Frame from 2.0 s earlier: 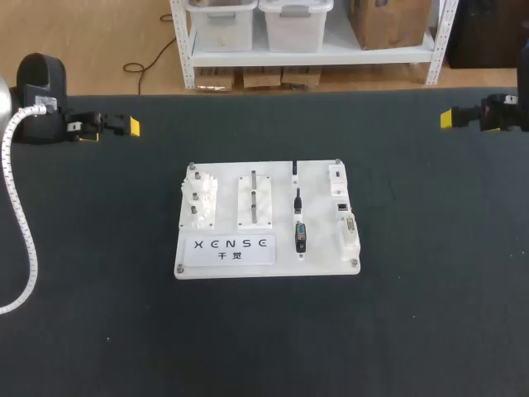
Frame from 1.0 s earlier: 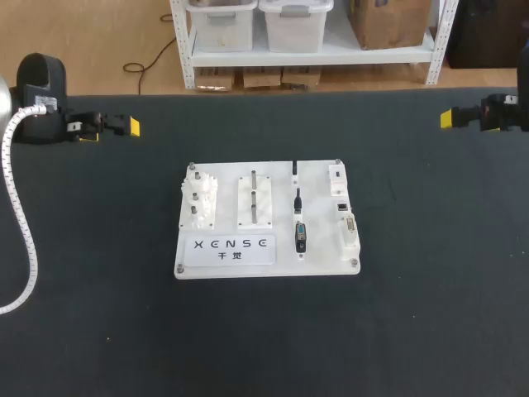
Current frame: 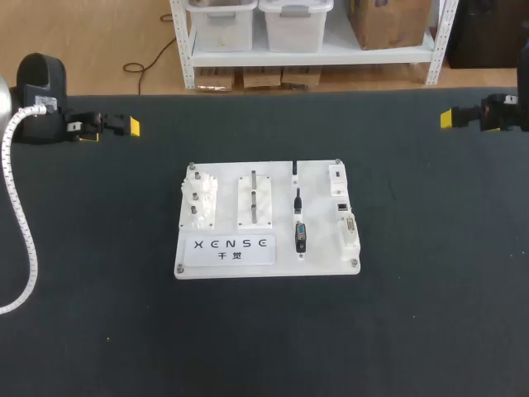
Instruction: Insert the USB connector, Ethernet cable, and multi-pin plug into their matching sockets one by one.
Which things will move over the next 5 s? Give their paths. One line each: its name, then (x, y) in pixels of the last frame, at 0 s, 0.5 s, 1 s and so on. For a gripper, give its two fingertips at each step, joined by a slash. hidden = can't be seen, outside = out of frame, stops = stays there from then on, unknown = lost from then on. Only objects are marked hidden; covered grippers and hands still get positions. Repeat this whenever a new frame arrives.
robot's right gripper: (444, 123)/(480, 126) (444, 123)/(480, 126) (405, 114)/(444, 113) (336, 134)/(379, 127) (302, 144)/(350, 137) (286, 157)/(333, 148) (284, 156)/(331, 146) (283, 161)/(331, 155) (273, 162)/(320, 157) (273, 167)/(319, 162) (275, 171)/(321, 167)

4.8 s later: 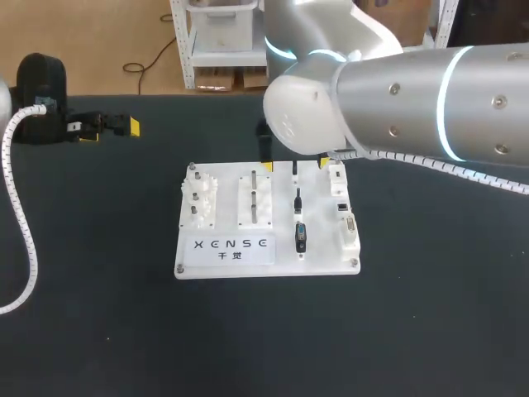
small black USB connector: (294, 168) (294, 168) (295, 168) (296, 168) (295, 167) (297, 159) (318, 158) (337, 164) stops
robot's right gripper: (274, 170)/(320, 165) (283, 172)/(314, 170) (293, 170)/(304, 170) (295, 170)/(300, 170) (294, 169)/(299, 168) (295, 163)/(299, 163) (316, 155)/(321, 155) (337, 167)/(341, 166) stops

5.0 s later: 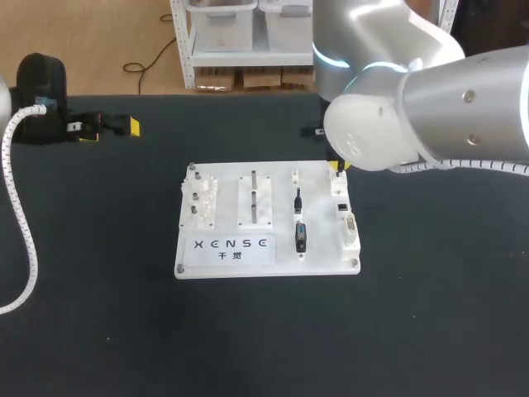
robot's right gripper: (340, 167)/(345, 167) (340, 167)/(345, 166) (338, 166)/(343, 166) (338, 167)/(343, 167) (340, 171)/(344, 171) (340, 170)/(344, 170) (314, 163)/(346, 161) (290, 187)/(340, 184) (284, 206)/(333, 204) (284, 207)/(323, 205) (292, 209)/(309, 207)

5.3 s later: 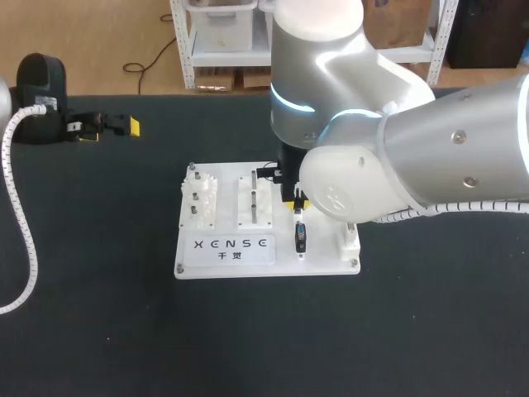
black Ethernet plug: (298, 201) (298, 195) (319, 187) (331, 190) (342, 192) (343, 193) (345, 194) (345, 196) stops
robot's right gripper: (295, 207)/(304, 206) (296, 202)/(303, 202) (316, 192)/(324, 192) (334, 192)/(342, 192) (340, 198)/(347, 198) (341, 198)/(349, 198) (342, 200)/(350, 200) (344, 201)/(351, 201) (342, 201)/(350, 201) (345, 206)/(353, 206) (345, 204)/(353, 204)

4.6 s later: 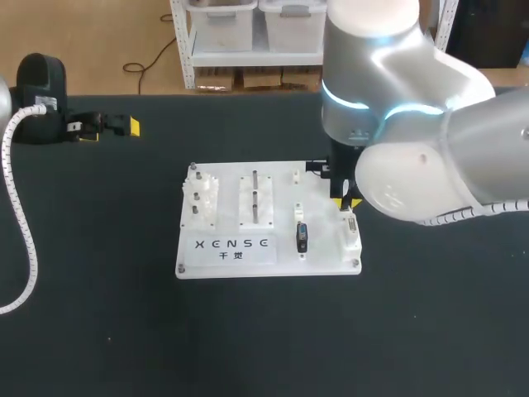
robot's right gripper: (345, 205)/(352, 205) (346, 205)/(353, 205) (341, 200)/(353, 200) (304, 191)/(352, 189) (284, 215)/(337, 208) (280, 237)/(332, 232) (282, 235)/(334, 232) (280, 237)/(332, 235) (278, 240)/(331, 237) (292, 239)/(317, 238) (299, 239)/(313, 239)

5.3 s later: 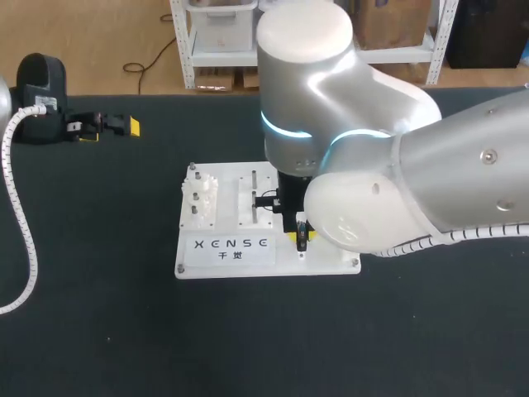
black and blue multi-pin plug: (302, 237) (306, 222) (334, 215) (350, 216) (352, 219) (352, 216) stops
robot's right gripper: (300, 238)/(310, 237) (304, 223)/(313, 222) (331, 216)/(341, 215) (348, 216)/(359, 216) (351, 220)/(361, 219) (350, 217)/(360, 217) stops

